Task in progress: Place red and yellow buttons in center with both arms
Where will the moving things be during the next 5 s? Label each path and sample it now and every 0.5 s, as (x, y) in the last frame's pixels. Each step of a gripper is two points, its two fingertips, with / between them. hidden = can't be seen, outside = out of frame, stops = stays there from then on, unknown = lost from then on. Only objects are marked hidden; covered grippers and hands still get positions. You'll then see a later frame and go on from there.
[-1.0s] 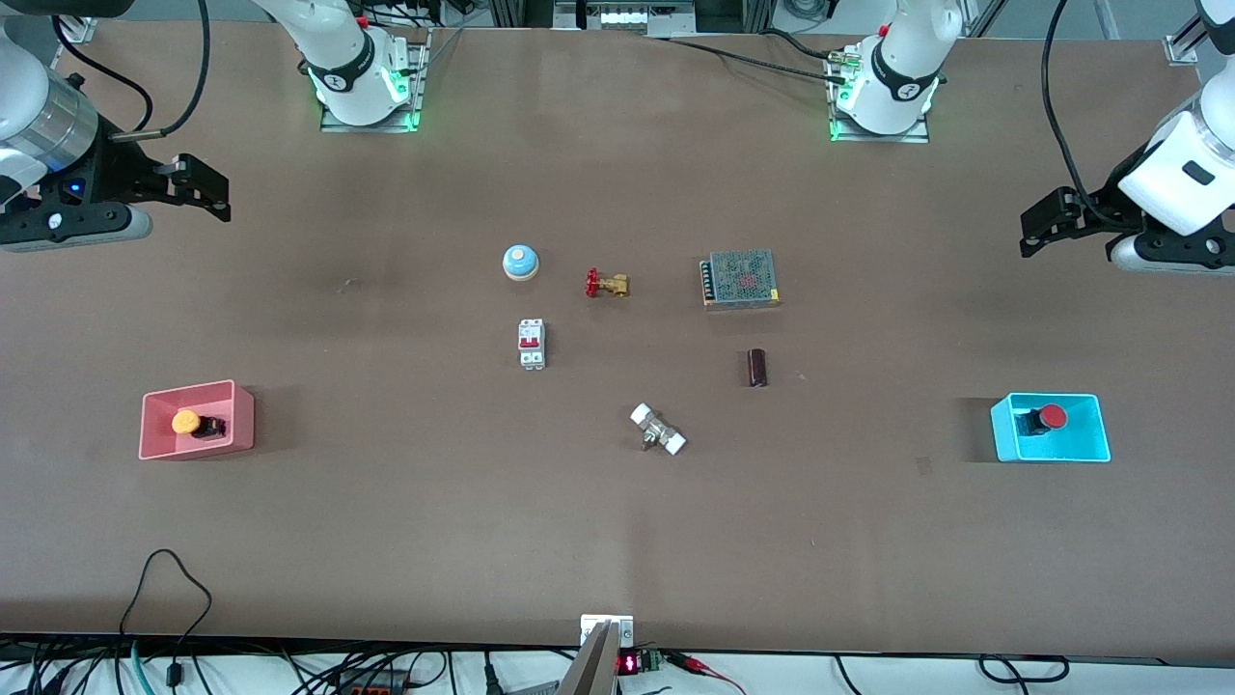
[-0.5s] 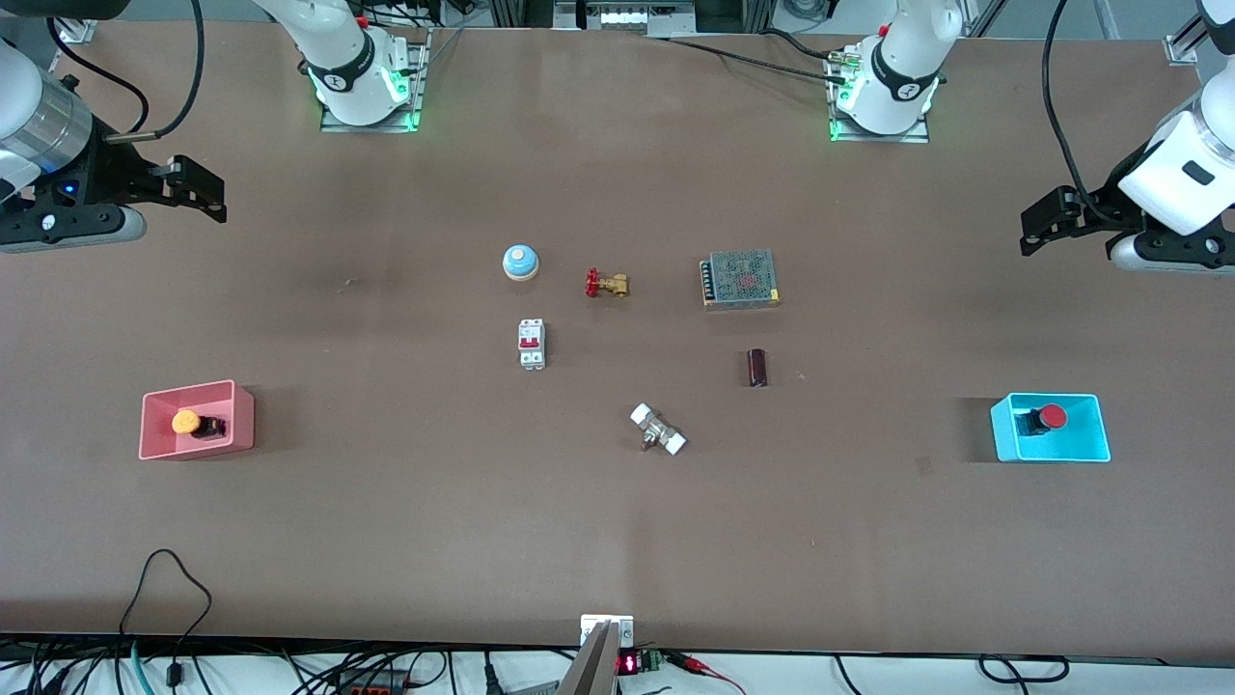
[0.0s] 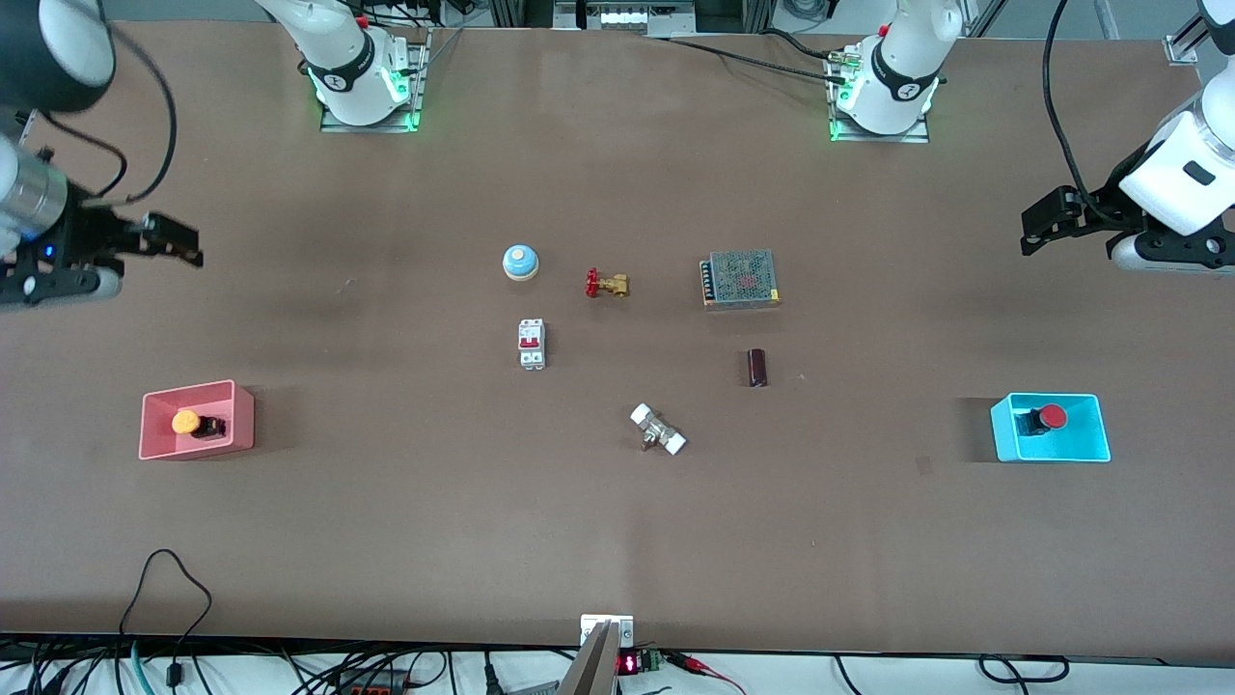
yellow push button: (197, 423) (197, 423) (197, 423) (197, 423) (197, 423) (197, 423) (197, 423) (197, 423) (197, 423) (188, 409) (254, 364)
red push button: (1046, 419) (1046, 419) (1046, 419) (1046, 419) (1046, 419) (1046, 419) (1046, 419) (1047, 416) (1050, 407) (984, 398) (917, 389)
robot's left gripper: (1026, 249)/(1104, 253) (1026, 249)/(1104, 253) (1027, 252)/(1104, 256) (1052, 309)/(1123, 308) (1064, 393)/(1130, 392) (1033, 424)/(1087, 428) (1023, 420)/(1069, 424) (1034, 424)/(1054, 426) (1066, 412)/(1089, 414) (962, 400)/(983, 400) (887, 392)/(907, 392)
robot's right gripper: (125, 271)/(197, 262) (116, 356)/(182, 344) (114, 400)/(176, 386) (130, 422)/(190, 408) (142, 437)/(201, 424) (150, 436)/(207, 423) (157, 433)/(213, 418) (172, 431)/(212, 420) (184, 428)/(206, 421) (185, 418)/(207, 411) (203, 350)/(229, 344)

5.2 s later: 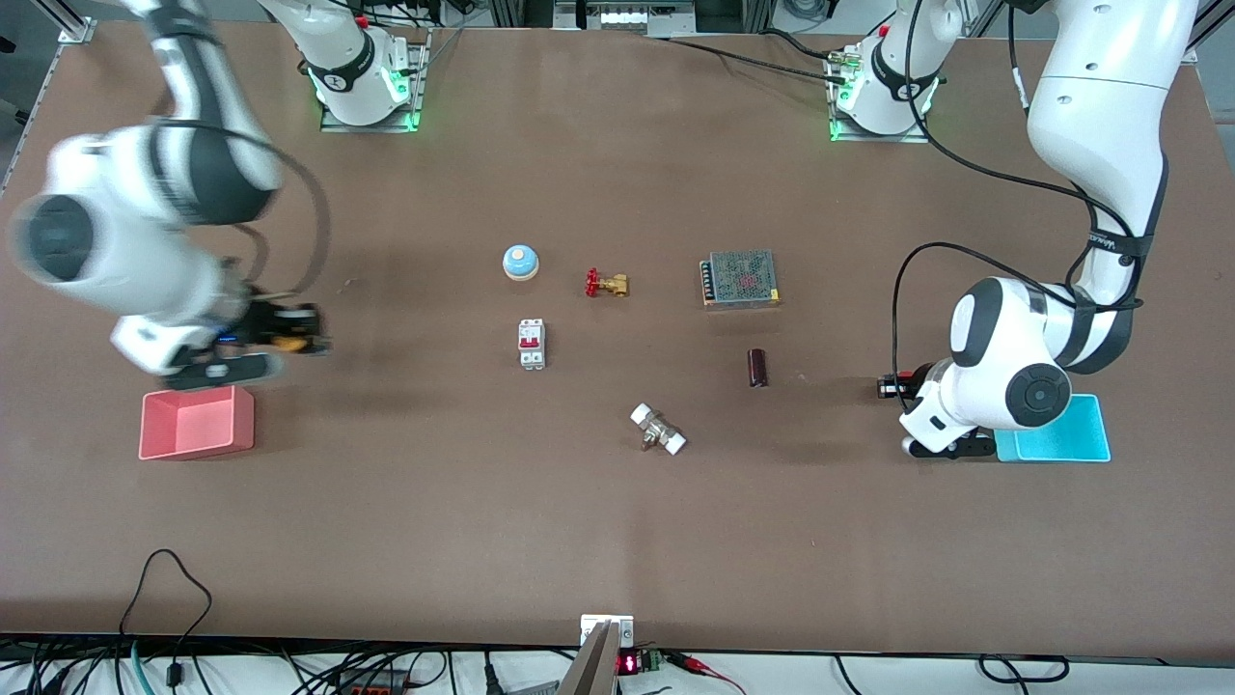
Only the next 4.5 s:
yellow push button: (297, 342) (407, 336) (440, 336) (447, 346) stops
robot's left gripper: (885, 386)/(904, 385) (876, 383)/(902, 382) (878, 389)/(930, 388) (940, 385)/(1006, 385) (981, 304)/(1060, 307) (1016, 308)/(1095, 309) (1025, 301)/(1105, 301) (1017, 263)/(1095, 263) stops
robot's right gripper: (288, 342)/(313, 339) (394, 344)/(417, 342) (424, 344)/(445, 342) (431, 347)/(453, 346) (416, 350)/(465, 346) (354, 360)/(412, 359) (182, 318)/(248, 313) (93, 260)/(167, 259) (110, 254)/(185, 251) (109, 261)/(186, 257)

